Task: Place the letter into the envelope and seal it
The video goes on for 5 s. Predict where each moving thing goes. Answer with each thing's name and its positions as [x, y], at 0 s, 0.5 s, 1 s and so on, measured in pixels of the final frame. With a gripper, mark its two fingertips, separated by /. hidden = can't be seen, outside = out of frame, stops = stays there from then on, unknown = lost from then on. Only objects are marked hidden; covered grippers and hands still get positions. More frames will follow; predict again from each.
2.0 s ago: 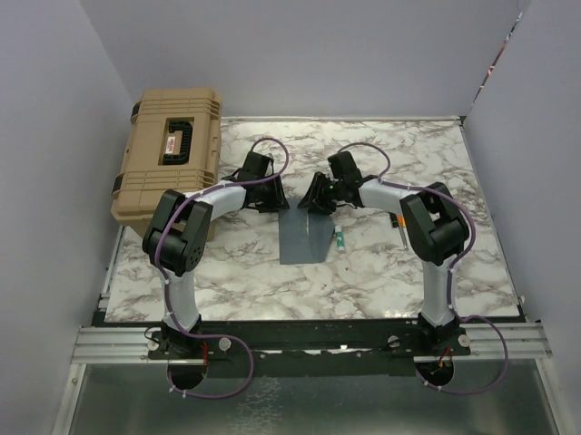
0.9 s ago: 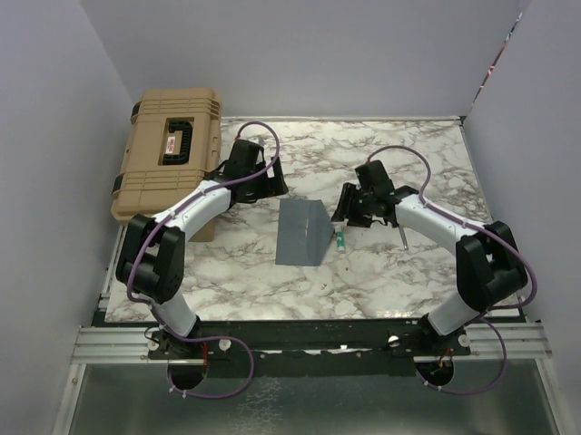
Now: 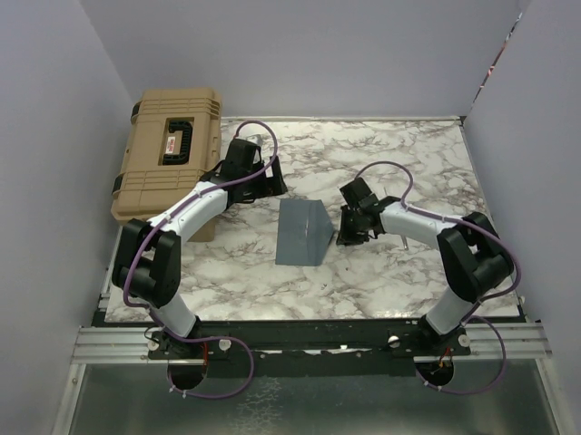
green and white glue stick: hidden [345, 201] [328, 193] [321, 193] [318, 194] [318, 189] [313, 186] [314, 195] [315, 198] [318, 201] [314, 210]
robot's left gripper: [260, 194]/[286, 189] [290, 187]/[310, 182] [326, 184]/[332, 184] [328, 185]/[329, 185] [324, 186]/[328, 186] [324, 192]/[325, 192] [317, 195]/[319, 197] [318, 200]/[320, 202] [319, 203]/[321, 205] [319, 206]/[321, 208] [316, 218]/[318, 220]
robot's right gripper: [340, 242]/[345, 243] [344, 214]/[347, 215] [320, 194]/[322, 194] [314, 201]/[319, 200] [314, 203]/[315, 203] [312, 204]/[319, 203] [318, 170]/[334, 170] [316, 188]/[327, 189] [315, 189]/[319, 190] [317, 192]/[320, 192] [335, 179]/[338, 180]

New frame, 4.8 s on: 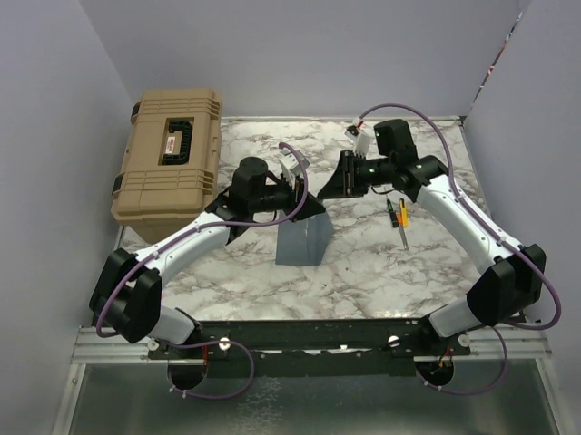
green and white glue stick: [319, 202] [309, 220] [308, 220] [308, 218] [308, 214] [306, 193] [304, 170] [304, 162] [303, 160] [304, 158] [304, 150]
robot's left gripper: [321, 207]/[323, 209] [311, 226]/[313, 228] [309, 224]/[311, 226] [310, 222]/[313, 223] [312, 218]/[315, 219] [319, 195]/[321, 196] [308, 168]/[310, 166] [309, 162]/[311, 160] [309, 162]/[312, 160] [309, 158]/[311, 156] [321, 152]/[323, 152]
robot's right gripper: [322, 194]/[325, 194] [345, 170]/[348, 171] [372, 218]/[377, 219] [376, 223]/[381, 224] [373, 224]/[384, 226] [350, 194]/[366, 196] [309, 195]/[323, 187] [302, 179]/[314, 173] [304, 173]/[305, 173] [303, 173]/[304, 173] [317, 170]/[316, 171]

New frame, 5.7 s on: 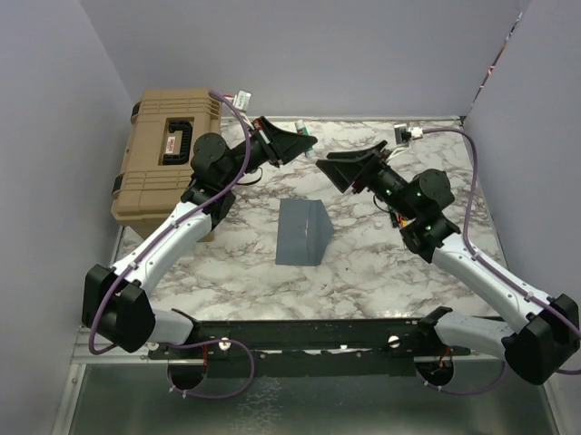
green and white glue stick: [304, 139] [305, 138] [305, 137] [309, 141] [295, 124] [289, 121] stops
robot's left gripper: [313, 137]/[315, 137] [313, 136]/[314, 135] [311, 135]/[313, 136] [316, 140]/[317, 142] [304, 120]/[305, 120] [297, 120]/[298, 118] [298, 121]/[299, 118] [299, 121]/[300, 119] [300, 122]/[300, 120] [298, 122]/[298, 120] [302, 125]/[303, 125]
robot's right gripper: [319, 160]/[328, 153] [303, 151]/[314, 143] [303, 151]/[304, 150] [309, 160]/[308, 160] [335, 148]/[348, 129] [294, 158]/[317, 133] [293, 144]/[317, 121] [293, 141]/[310, 125] [295, 135]/[303, 127] [296, 133]/[298, 132] [304, 143]/[304, 143]

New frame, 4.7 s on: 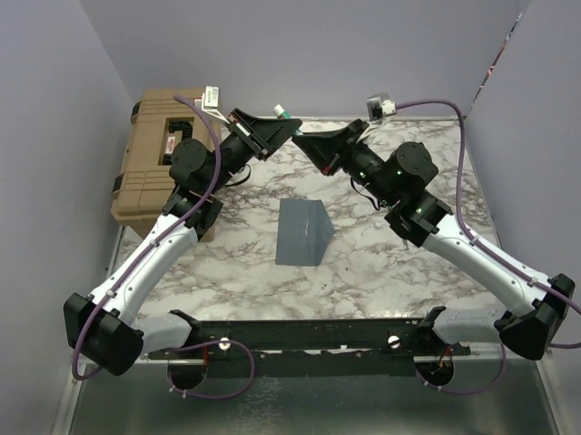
green and white glue stick: [290, 122] [290, 127] [290, 131] [293, 136] [296, 142] stops
robot's left gripper: [297, 120]/[298, 118] [306, 129]/[307, 130] [299, 128]/[300, 128] [303, 135]/[304, 134] [306, 141]/[306, 140] [306, 145]/[307, 144] [308, 143]/[308, 143] [308, 144]/[308, 143] [309, 146]/[309, 144] [306, 143]/[306, 141] [305, 142]/[305, 139]
robot's right gripper: [299, 134]/[300, 133] [309, 147]/[308, 147] [329, 145]/[334, 138] [297, 170]/[314, 146] [301, 157]/[308, 149] [307, 159]/[310, 156] [310, 155]/[314, 153] [305, 159]/[326, 133] [298, 161]/[314, 140] [300, 152]/[308, 144] [302, 147]/[303, 146]

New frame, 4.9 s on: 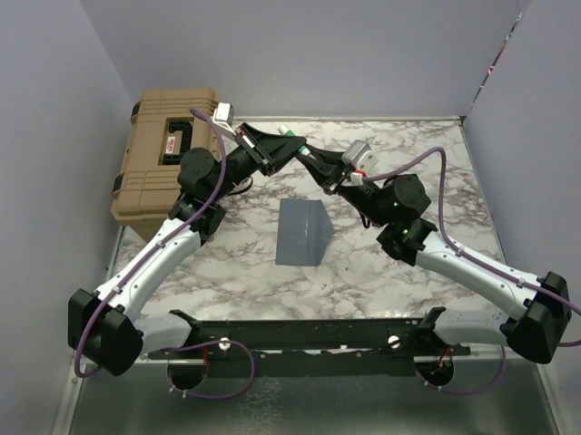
green and white glue stick: [294, 141] [300, 149] [298, 159] [293, 169] [291, 169] [290, 171] [290, 171] [290, 171] [289, 168] [307, 160] hidden
robot's left gripper: [305, 141]/[305, 139] [282, 143]/[286, 132] [290, 156]/[291, 151] [285, 167]/[286, 165] [285, 165]/[284, 162] [285, 168]/[284, 165] [284, 168]/[283, 165] [284, 168]/[283, 165] [284, 167]/[283, 165] [281, 196]/[286, 183] [294, 242]/[295, 242]
robot's right gripper: [301, 147]/[303, 145] [304, 154]/[306, 151] [301, 164]/[304, 161] [294, 177]/[297, 171] [276, 176]/[285, 161] [279, 182]/[292, 158] [279, 183]/[293, 160] [278, 179]/[291, 156] [280, 166]/[284, 161] [304, 172]/[309, 170] [306, 236]/[311, 235]

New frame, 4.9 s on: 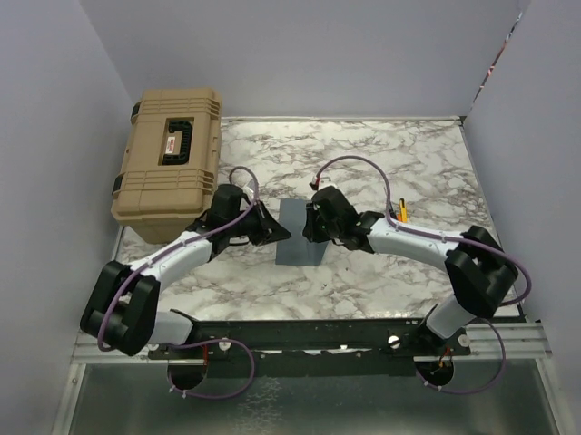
robot's left gripper: [290, 235]/[291, 234] [294, 252]/[294, 252] [296, 249]/[296, 249] stops
robot's right gripper: [306, 231]/[310, 230] [304, 237]/[309, 237] [301, 227]/[306, 226] [300, 228]/[305, 227] [297, 225]/[302, 224] [298, 230]/[303, 230] [297, 221]/[302, 221] [301, 230]/[306, 229] [299, 223]/[303, 223] [303, 229]/[307, 228] [298, 222]/[302, 222]

